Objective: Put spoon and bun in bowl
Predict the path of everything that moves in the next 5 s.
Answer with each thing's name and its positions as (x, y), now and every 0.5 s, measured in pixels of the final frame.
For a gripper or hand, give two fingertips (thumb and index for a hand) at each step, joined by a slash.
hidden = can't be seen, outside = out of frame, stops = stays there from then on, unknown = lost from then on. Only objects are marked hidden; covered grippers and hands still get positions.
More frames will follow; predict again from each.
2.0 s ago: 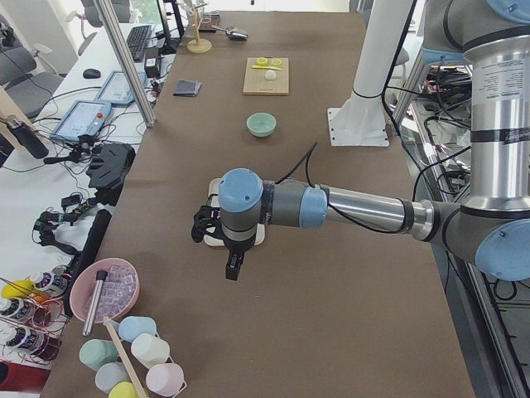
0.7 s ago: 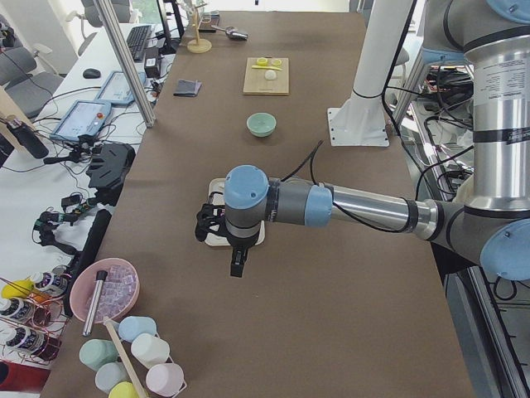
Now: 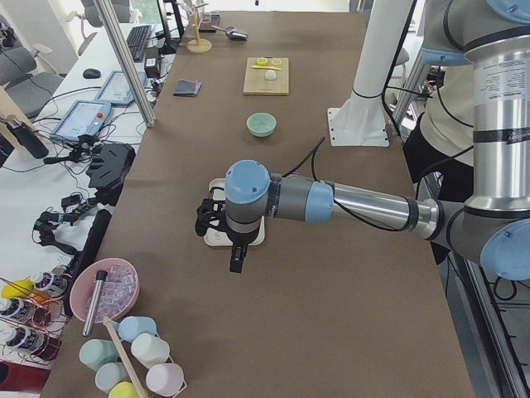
white spoon: hidden hidden hidden hidden hidden hidden (234, 192) (234, 192) (235, 190) (236, 183) (236, 177)
robot's left gripper: (237, 267)/(244, 237) (237, 267)/(244, 237) (234, 265)/(242, 235) (225, 245)/(236, 220) (217, 213)/(230, 191) (214, 196)/(227, 180) (213, 192)/(226, 179) (221, 190)/(232, 179) (226, 192)/(235, 183) (227, 192)/(234, 185) (230, 188)/(232, 185)
robot's right gripper: (258, 5)/outside (258, 5)/outside (261, 7)/(260, 1) (261, 10)/(260, 5) (260, 17)/(259, 12) (259, 28)/(258, 24) (261, 41)/(260, 36) (262, 45)/(261, 40) stops

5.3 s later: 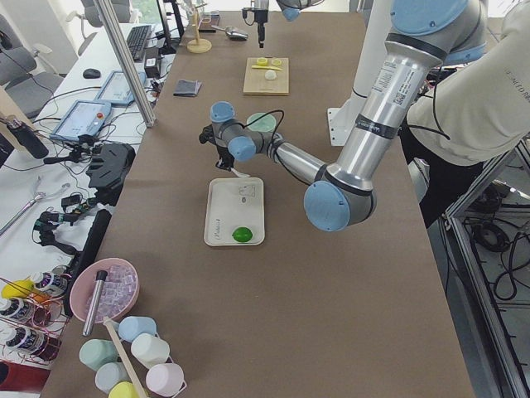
white spoon: (237, 172) (247, 138) (254, 114) (253, 113) (255, 124) (255, 124) (255, 124) (255, 124) hidden hidden hidden
round white bun: (271, 75) (271, 75) (271, 75) hidden hidden (271, 75) (265, 77) (259, 82) (257, 93) (256, 109) (262, 115)
human hand: outside outside outside outside (462, 138)/(454, 145) (481, 123)/(473, 129) (456, 135)/(450, 139) (446, 153)/(440, 157) (476, 186)/(469, 191) (462, 226)/(468, 233) outside
robot's left gripper: (229, 170)/(231, 168) (242, 128)/(244, 126) (251, 114)/(252, 111) (248, 110)/(249, 107) (244, 113)/(248, 101) (239, 112)/(243, 97) (230, 111)/(234, 95) (217, 130)/(224, 112) (217, 156)/(227, 138) (218, 161)/(228, 144) (217, 163)/(227, 145)
robot's right gripper: (262, 48)/(261, 44) (262, 56)/(262, 51) (267, 66)/(267, 60) (269, 70)/(269, 64) (269, 73)/(269, 67) (271, 77)/(271, 72) (270, 77)/(270, 75) (258, 80)/(259, 79) (256, 96)/(256, 95) (256, 109)/(256, 108) (260, 107)/(262, 100)

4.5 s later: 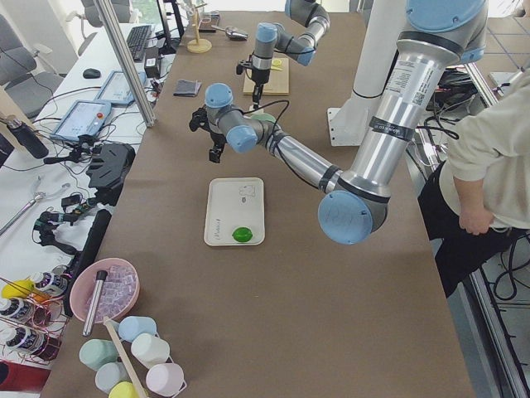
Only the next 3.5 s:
round white bun: (256, 109) (261, 115) (267, 122) stops
robot's left gripper: (218, 161)/(228, 144) (217, 163)/(227, 145) (209, 181)/(220, 163) (202, 221)/(216, 201) (228, 263)/(240, 239) (235, 273)/(245, 247) stops
robot's right gripper: (256, 109)/(256, 108) (260, 107)/(262, 100) (252, 74)/(252, 66) (249, 41)/(247, 33) (258, 19)/(255, 11) (262, 15)/(259, 8) stops

